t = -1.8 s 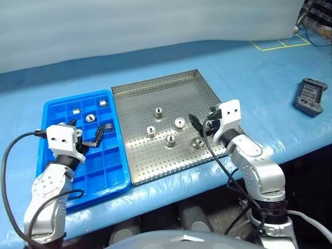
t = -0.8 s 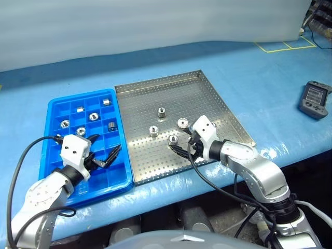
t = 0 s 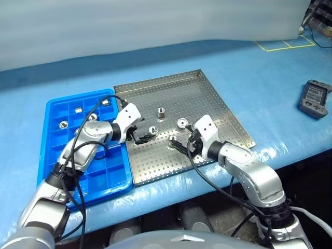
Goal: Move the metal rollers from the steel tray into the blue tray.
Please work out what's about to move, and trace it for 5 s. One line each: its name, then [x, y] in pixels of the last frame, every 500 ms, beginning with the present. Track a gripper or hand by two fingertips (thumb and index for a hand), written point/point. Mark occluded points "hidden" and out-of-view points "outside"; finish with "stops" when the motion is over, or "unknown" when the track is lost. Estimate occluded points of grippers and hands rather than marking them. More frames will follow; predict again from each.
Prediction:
metal roller: [153, 131] [150, 132] [133, 117] [93, 121] hidden hidden [48, 163] [47, 164] [48, 163] [63, 151] [71, 145]
metal roller: [173, 141] [169, 141] [169, 141] hidden [175, 141] [174, 141] [166, 140] [159, 135] [145, 117] [102, 139] [81, 155]
metal roller: [161, 113] [157, 113] [156, 113] [162, 113] [165, 113] [163, 113] [154, 113] [148, 113] [148, 113] [162, 113] [170, 112]
metal roller: [182, 123] [179, 123] [178, 123] [184, 124] hidden [183, 123] [175, 123] [169, 122] [170, 122] [184, 124] [191, 124]
metal roller: hidden hidden hidden [215, 129] [214, 129] hidden [197, 123] [196, 122] [197, 122] [211, 127] [219, 130]
metal roller: hidden hidden hidden [204, 144] [204, 143] [201, 143] [193, 140] [188, 139] [189, 139] [200, 141] [206, 144]
left gripper: [144, 119]/[156, 135] [149, 124]/[157, 137] [129, 112]/[141, 119] [88, 118]/[101, 120] [64, 134]/[79, 133] [88, 116]/[110, 118] [137, 117]/[156, 127] [154, 127]/[167, 138] [139, 114]/[151, 120] [96, 137]/[110, 140] [73, 151]/[90, 151]
right gripper: [171, 140]/[186, 127] [170, 140]/[187, 127] [165, 137]/[181, 124] [150, 142]/[164, 124] [143, 146]/[157, 126] [158, 140]/[173, 123] [177, 139]/[194, 124] [180, 139]/[198, 125] [171, 138]/[188, 123] [154, 144]/[168, 126] [145, 147]/[158, 128]

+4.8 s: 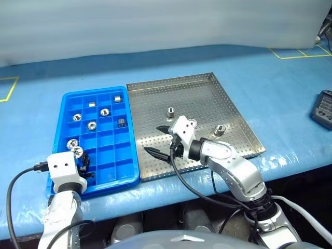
metal roller: [73, 144] [70, 146] hidden [49, 162] [38, 172] [38, 172] [43, 167] [77, 141] [79, 139] [74, 142] [65, 149]
metal roller: [77, 153] [88, 158] [82, 158] [70, 170] [62, 178] [62, 178] [65, 174] [94, 152] [96, 151] hidden hidden
metal roller: [171, 113] [168, 112] [165, 112] [150, 113] [142, 115] [140, 115] [117, 84] [74, 128] [63, 166] hidden hidden
metal roller: [192, 125] [190, 124] [186, 123] [172, 122] [163, 121] [163, 121] [167, 121] [188, 124] [198, 126] [194, 126] [186, 124]
metal roller: [220, 130] [217, 129] [214, 128] [200, 123] [190, 120] [190, 120] [193, 121] [216, 129] [227, 133] [223, 132] [215, 128]
metal roller: [206, 143] [206, 144] hidden [191, 140] [183, 137] [183, 137] [185, 139] hidden [217, 149] [211, 148] [203, 145]
left gripper: [71, 150]/[85, 151] [77, 152]/[99, 151] [73, 100]/[102, 100] [136, 93]/[155, 96] [136, 106]/[152, 107] [136, 110]/[146, 113] [113, 79]/[128, 78] [68, 122]/[85, 120] [55, 162]/[72, 158] [71, 151]/[91, 150] [96, 116]/[122, 122]
right gripper: [144, 148]/[156, 128] [146, 147]/[160, 128] [158, 140]/[174, 124] [168, 137]/[187, 123] [170, 136]/[189, 123] [169, 136]/[188, 123] [159, 136]/[176, 120] [138, 142]/[150, 121] [124, 152]/[133, 127] [137, 142]/[148, 124] [162, 118]/[179, 113]

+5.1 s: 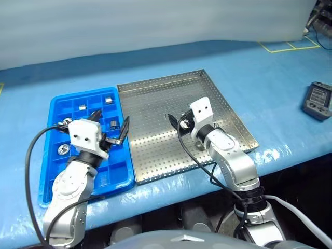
metal roller: [63, 150] [60, 152] [62, 151] [69, 146] [82, 137] [91, 132] [91, 132] [90, 133] [88, 134] [71, 145] [62, 151]
metal roller: hidden [81, 162] [82, 160] [87, 157] [99, 150] [106, 145] [106, 145] [105, 146] [104, 147] hidden [80, 162]
metal roller: hidden [60, 196] [62, 194] [62, 193] hidden [85, 171] hidden hidden hidden hidden [60, 196]
metal roller: [185, 124] [183, 125] [179, 124] [156, 115] [119, 113] [115, 137] [117, 144] [117, 148] [116, 147] hidden [94, 159]
metal roller: [214, 128] [211, 126] [212, 127] [219, 130] [232, 137] [241, 142] [241, 142] [239, 140] [237, 140] hidden [211, 126]
metal roller: [201, 145] [197, 143] hidden hidden [220, 152] [227, 156] [227, 156] [225, 155] [224, 154] [211, 148] [202, 144]
left gripper: [101, 109]/[129, 116] [134, 122]/[157, 136] [141, 132]/[162, 148] [125, 136]/[150, 149] [98, 146]/[126, 152] [88, 153]/[119, 157] [92, 146]/[123, 152] [94, 145]/[124, 152] [91, 145]/[121, 152] [110, 131]/[136, 142] [137, 129]/[159, 144]
right gripper: [168, 114]/[186, 111] [173, 119]/[186, 116] [170, 122]/[181, 115] [147, 115]/[158, 107] [111, 117]/[123, 107] [107, 142]/[119, 131] [106, 141]/[120, 129] [104, 137]/[119, 121] [113, 130]/[128, 110] [169, 114]/[183, 104] [196, 121]/[209, 113]

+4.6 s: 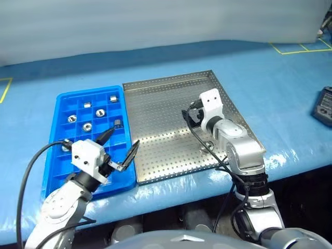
metal roller: [67, 147] [60, 153] [61, 152] [61, 152] [62, 152] [63, 151] [66, 149] [68, 147] stops
metal roller: hidden [80, 162] [80, 162] [81, 161] [81, 161] [82, 160] [84, 159] [86, 157] stops
metal roller: hidden [60, 196] [60, 195] [61, 195] [61, 194] [62, 194] [64, 191] [65, 190] stops
metal roller: hidden [211, 126] [211, 119] [211, 112] [189, 111] [176, 121] [176, 123] stops
metal roller: [208, 147] [201, 144] [201, 143] [201, 143] hidden hidden hidden [172, 136] stops
left gripper: [115, 127]/[140, 140] [143, 129]/[164, 145] [142, 130]/[163, 145] [142, 131]/[163, 146] [140, 131]/[162, 146] [139, 132]/[160, 146] [136, 133]/[158, 147] stops
right gripper: [182, 110]/[196, 103] [200, 123]/[213, 116] [200, 124]/[213, 116] [200, 125]/[213, 116] [191, 113]/[206, 106] [180, 99]/[198, 93] [169, 105]/[185, 98] [168, 115]/[183, 108] [170, 121]/[181, 112] stops
human hand: outside outside outside [214, 111]/[207, 109] outside outside outside [273, 134]/[274, 128] [216, 116]/[215, 111] [184, 102]/[183, 99] outside

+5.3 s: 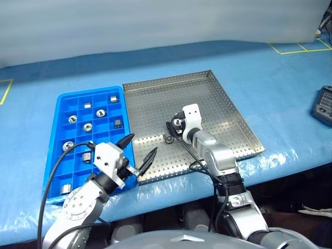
metal roller: [68, 147] [68, 147] [68, 147] [72, 145] [77, 141] [81, 138] [83, 137] [82, 137] [76, 141] stops
metal roller: [87, 157] [87, 157] [87, 157] [90, 155] [95, 152] [97, 150] [99, 149] [98, 149] [93, 152] stops
metal roller: [66, 189] [66, 189] [66, 189] [68, 186] [73, 181] [75, 179] hidden hidden [72, 182] stops
metal roller: [178, 123] [178, 123] [176, 121] [148, 120] [121, 123] [125, 133] [129, 138] [131, 150] [127, 153] [128, 152] [130, 151]
metal roller: [169, 138] [169, 138] [171, 138] hidden hidden hidden hidden hidden [144, 131] stops
left gripper: [134, 134]/[157, 147] [135, 133]/[158, 147] [135, 133]/[159, 146] [130, 136]/[153, 148] [120, 141]/[145, 151] [111, 150]/[137, 158] [110, 156]/[135, 165] [111, 152]/[137, 162] [118, 144]/[144, 155] [117, 146]/[143, 156] [116, 148]/[142, 158]
right gripper: [167, 122]/[181, 114] [168, 122]/[181, 114] [167, 121]/[178, 112] [136, 120]/[151, 111] [110, 128]/[124, 117] [115, 138]/[128, 128] [118, 141]/[131, 129] [120, 144]/[135, 127] [142, 120]/[158, 109] [141, 129]/[155, 117] [141, 139]/[152, 125]
human hand: outside [317, 205]/[318, 198] [223, 122]/[222, 119] outside outside outside outside outside outside outside outside

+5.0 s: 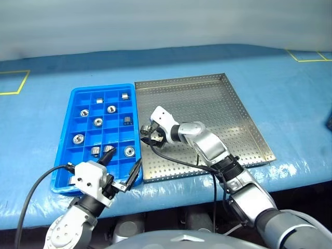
metal roller: [78, 139] [78, 139] [79, 138] [79, 137] [83, 135] [87, 133] stops
metal roller: [95, 151] [95, 150] [96, 150] [96, 149] [99, 147] [102, 145] stops
metal roller: [73, 180] [73, 180] [73, 179] [73, 177] hidden [81, 171] [80, 171] hidden hidden hidden hidden
metal roller: [109, 150] [109, 149] [109, 149] [109, 148] [112, 147] [115, 145] [115, 145] [115, 146] [115, 146] hidden hidden
metal roller: [145, 130] [138, 122] [129, 112] [120, 103] [117, 118] [119, 129] [118, 132] [117, 131] hidden hidden hidden
left gripper: [116, 148]/[142, 158] [115, 148]/[141, 158] [114, 148]/[140, 158] [113, 148]/[139, 157] [110, 151]/[136, 159] [108, 152]/[134, 160] [108, 151]/[135, 159] [109, 150]/[136, 158] [110, 149]/[136, 158] [109, 149]/[136, 159] [108, 149]/[134, 161]
right gripper: [141, 139]/[152, 125] [134, 130]/[144, 117] [126, 119]/[135, 109] [119, 107]/[126, 100] [115, 121]/[124, 114] [117, 131]/[126, 123] [120, 131]/[129, 125] stops
human hand: outside outside outside outside outside outside outside [169, 110]/[164, 108] [115, 141]/[107, 143] [118, 148]/[110, 148] outside

